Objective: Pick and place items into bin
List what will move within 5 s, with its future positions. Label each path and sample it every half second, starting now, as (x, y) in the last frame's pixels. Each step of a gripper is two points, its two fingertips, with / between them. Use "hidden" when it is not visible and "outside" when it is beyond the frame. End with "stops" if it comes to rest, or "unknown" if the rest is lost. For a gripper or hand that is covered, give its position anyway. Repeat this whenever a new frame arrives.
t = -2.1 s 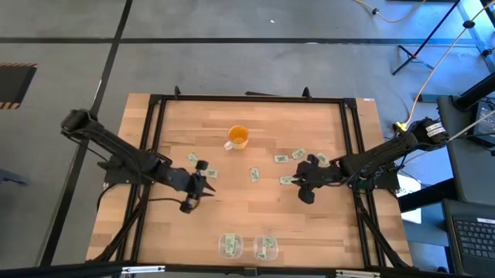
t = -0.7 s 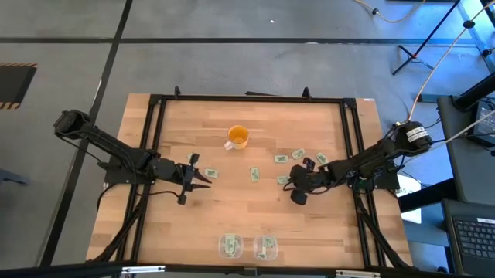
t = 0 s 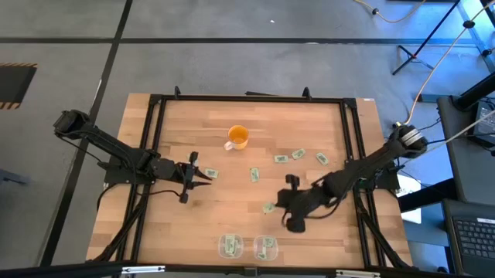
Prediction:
small green packet: (270, 208) (266, 235) (264, 247) stops
robot's left gripper: (212, 181)/(212, 184) (212, 180)/(212, 183) (212, 180)/(212, 183) (212, 180)/(212, 183) (212, 180)/(212, 183) (204, 181)/(203, 185) (196, 180)/(195, 185) (188, 179)/(187, 184) (183, 179)/(184, 184) stops
robot's right gripper: (276, 207)/(276, 207) (268, 246)/(268, 246) (272, 246)/(272, 246) (271, 248)/(271, 247) (273, 245)/(274, 238) (274, 213)/(275, 205) (272, 198)/(273, 192) (271, 187)/(272, 181) stops

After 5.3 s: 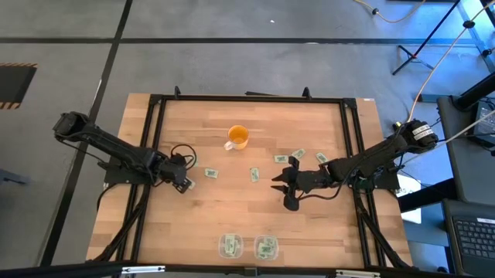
small green packet: (189, 182) (192, 184) (196, 185) (203, 195) (214, 216) (226, 237) (229, 242) stops
robot's left gripper: (180, 179)/(184, 182) (182, 182)/(184, 184) (183, 183)/(183, 183) (205, 190)/(205, 190) (215, 204)/(215, 204) (222, 232)/(222, 232) (223, 237)/(223, 238) (223, 238)/(223, 239) (221, 223)/(219, 228) (217, 195)/(215, 199) (210, 178)/(209, 183)
robot's right gripper: (271, 187)/(272, 181) (271, 188)/(272, 181) (272, 187)/(273, 181) (272, 187)/(273, 181) (272, 187)/(273, 181) (272, 187)/(273, 181) (270, 189)/(271, 183) (270, 189)/(271, 183) (265, 189)/(265, 183) (262, 182)/(262, 176) (255, 185)/(254, 179)

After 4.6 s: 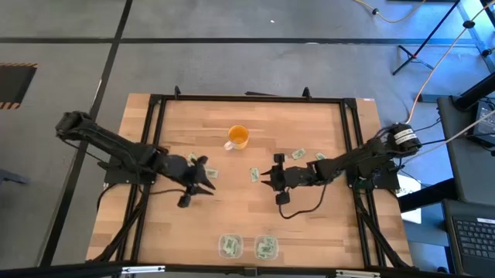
small green packet: (254, 175) (254, 175) (254, 175) (254, 174) (254, 173) (255, 180) (256, 188) (257, 196) (261, 227) (264, 249) (264, 248)
robot's left gripper: (215, 190)/(213, 194) (210, 178)/(208, 182) stops
robot's right gripper: (261, 181)/(261, 175) (257, 185)/(255, 179) (261, 181)/(259, 177) (259, 180)/(258, 176) (259, 179)/(258, 175) (259, 178)/(258, 177) (258, 178)/(258, 178) (255, 195)/(255, 195) (272, 247)/(272, 247) (270, 251)/(270, 251) (268, 251)/(268, 250)

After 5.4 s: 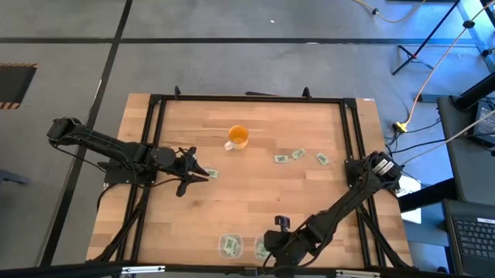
small green packet: (211, 173) (211, 173) (211, 173) (211, 173) (211, 173) (211, 173) (219, 180) (225, 198) (227, 216) (228, 230) (230, 244)
robot's left gripper: (209, 176)/(209, 180) (210, 173)/(209, 177) (207, 173)/(206, 177) (204, 174)/(202, 177) (206, 172)/(204, 175) (206, 174)/(205, 176) (210, 178)/(210, 178) (220, 198)/(220, 198) (221, 228)/(221, 228) (226, 247)/(226, 247) (225, 245)/(225, 245)
robot's right gripper: (268, 251)/(268, 249) (271, 230)/(272, 224) (276, 210)/(276, 204) (277, 196)/(278, 190) (276, 197)/(277, 191) (276, 197)/(277, 191) (276, 197)/(277, 191) (280, 198)/(280, 192) (286, 189)/(286, 183) stops

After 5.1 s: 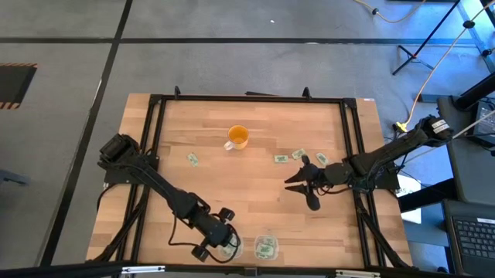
robot's left gripper: (225, 244)/(225, 245) (229, 235)/(227, 239) (227, 218)/(225, 222) (223, 194)/(222, 199) (216, 177)/(215, 181) (215, 173)/(214, 178) stops
robot's right gripper: (285, 189)/(285, 183) (287, 188)/(286, 183) (311, 159)/(315, 155) (314, 158)/(318, 155) (314, 161)/(318, 158) (316, 161)/(320, 158) (318, 161)/(322, 158) (319, 160)/(323, 158) (320, 159)/(321, 159) (317, 161)/(317, 161) (304, 158)/(304, 157)

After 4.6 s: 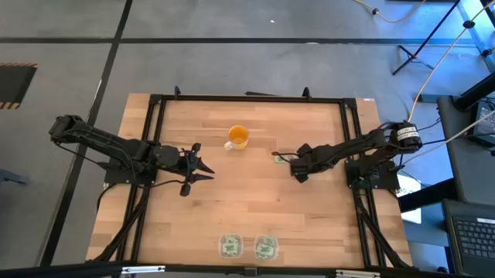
small green packet: hidden hidden hidden hidden hidden hidden hidden hidden hidden (265, 228) (263, 243)
robot's right gripper: (312, 162)/(312, 162) (307, 157)/(307, 157) (306, 161)/(312, 155) (306, 163)/(314, 155) (309, 165)/(317, 157) (310, 166)/(318, 159) (312, 164)/(315, 161) (307, 162)/(309, 160) (286, 179)/(287, 177) (264, 223)/(263, 220) (263, 248)/(262, 244)

